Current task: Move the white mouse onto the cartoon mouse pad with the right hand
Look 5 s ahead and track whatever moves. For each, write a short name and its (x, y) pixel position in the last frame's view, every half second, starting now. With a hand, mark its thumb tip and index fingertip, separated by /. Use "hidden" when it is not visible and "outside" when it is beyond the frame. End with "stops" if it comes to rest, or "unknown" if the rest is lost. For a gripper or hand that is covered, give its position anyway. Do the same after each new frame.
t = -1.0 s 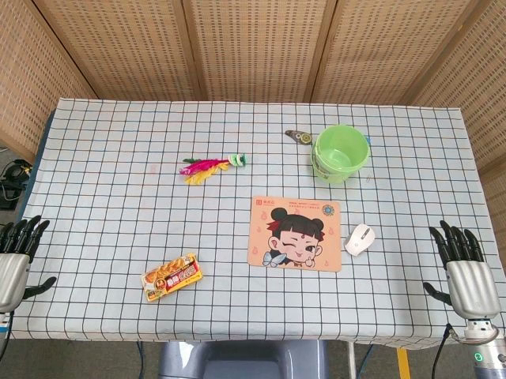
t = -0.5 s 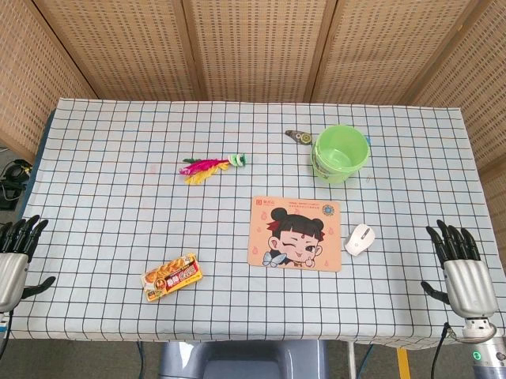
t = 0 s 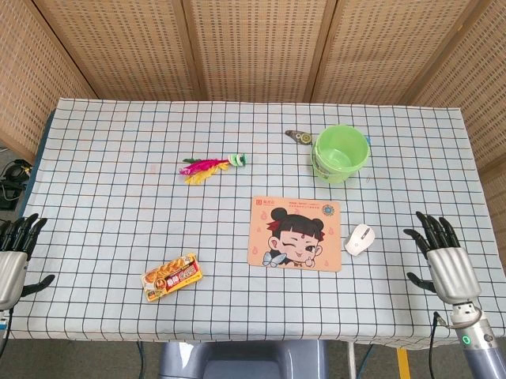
white computer mouse: (360, 239) (360, 239) (360, 239) (360, 239) (358, 240) (350, 237) (334, 230) (311, 227) hidden hidden (294, 228)
right robot hand: (408, 274)/(404, 231) (382, 256)/(368, 224) (374, 255)/(357, 219) (365, 255)/(353, 229) (360, 254)/(349, 231) (352, 251)/(341, 228) (338, 244)/(322, 222) (312, 240)/(295, 224) (288, 246)/(275, 234) (281, 248)/(269, 235) (282, 246)/(268, 227)

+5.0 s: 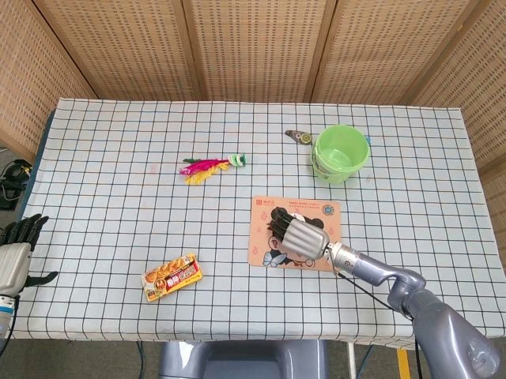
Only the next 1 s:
right robot hand: (282, 246)/(268, 227) (294, 243)/(270, 218) (356, 245)/(332, 214)

